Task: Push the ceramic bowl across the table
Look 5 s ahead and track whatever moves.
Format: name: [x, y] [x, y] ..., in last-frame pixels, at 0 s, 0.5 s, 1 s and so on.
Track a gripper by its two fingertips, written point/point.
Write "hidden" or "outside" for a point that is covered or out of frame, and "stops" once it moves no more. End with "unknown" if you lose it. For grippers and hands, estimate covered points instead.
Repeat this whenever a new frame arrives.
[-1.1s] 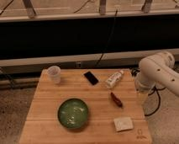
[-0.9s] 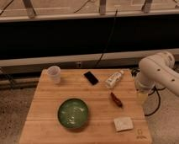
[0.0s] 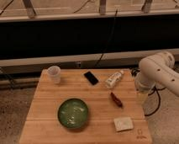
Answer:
robot's right gripper: [139, 103]/[133, 83] [136, 105]/[131, 84] [130, 107]/[125, 87] [124, 110]/[120, 91] [120, 113]/[115, 94] [117, 115]/[112, 96] [116, 116]/[111, 97] [116, 117]/[111, 98] [116, 117]/[110, 99] [114, 114]/[111, 103] [113, 110]/[112, 108]

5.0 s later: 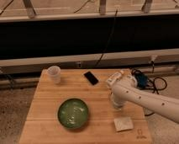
green ceramic bowl: [73, 114] [73, 114] [73, 114] [73, 114] [73, 114] [73, 114] [73, 114] [71, 114] [66, 116] [60, 119] [56, 121]
robot's right gripper: [113, 110]/[112, 108] [113, 111]/[112, 109] [111, 111]/[110, 110] [107, 112]/[106, 110] [104, 112]/[103, 110] [99, 112]/[98, 111] [96, 112]/[96, 110] [93, 112]/[92, 110] [84, 112]/[83, 110] [76, 113]/[75, 112] [74, 114]/[73, 113]

